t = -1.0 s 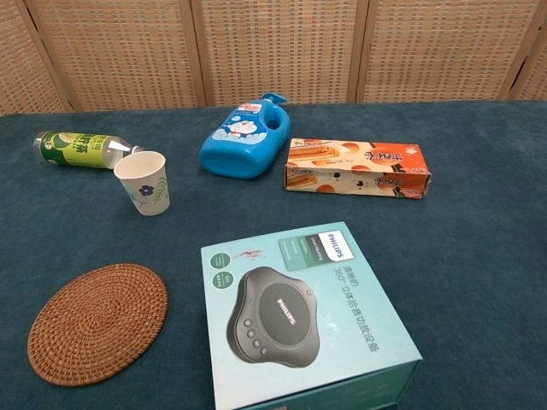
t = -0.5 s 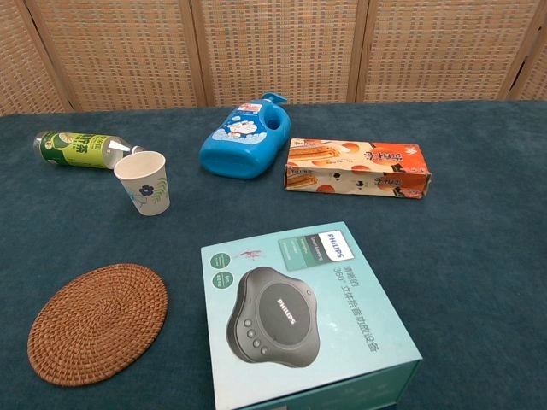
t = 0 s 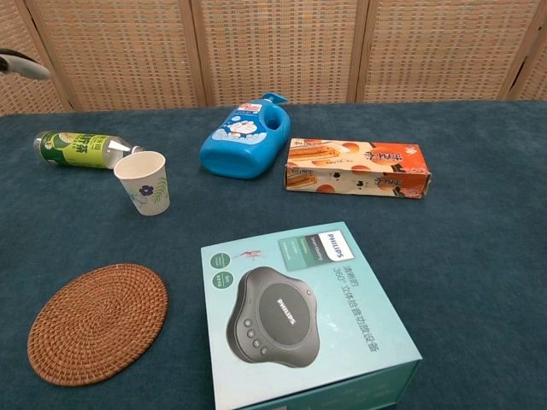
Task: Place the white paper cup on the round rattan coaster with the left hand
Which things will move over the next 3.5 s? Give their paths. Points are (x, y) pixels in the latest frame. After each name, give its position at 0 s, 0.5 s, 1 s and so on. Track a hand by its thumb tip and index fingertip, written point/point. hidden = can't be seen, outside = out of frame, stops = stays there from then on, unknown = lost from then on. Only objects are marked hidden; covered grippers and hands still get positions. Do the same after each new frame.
white floral paper cup: (144, 183) (144, 183) (143, 180) (123, 177) (82, 193) (51, 264) (73, 299) (90, 296)
left robot hand: (0, 143)/(49, 75) (103, 187)/(156, 118) (136, 188)/(180, 129) (121, 187)/(156, 145) (69, 207)/(122, 154) (30, 283)/(105, 225) (53, 319)/(131, 261) (44, 304)/(155, 211)

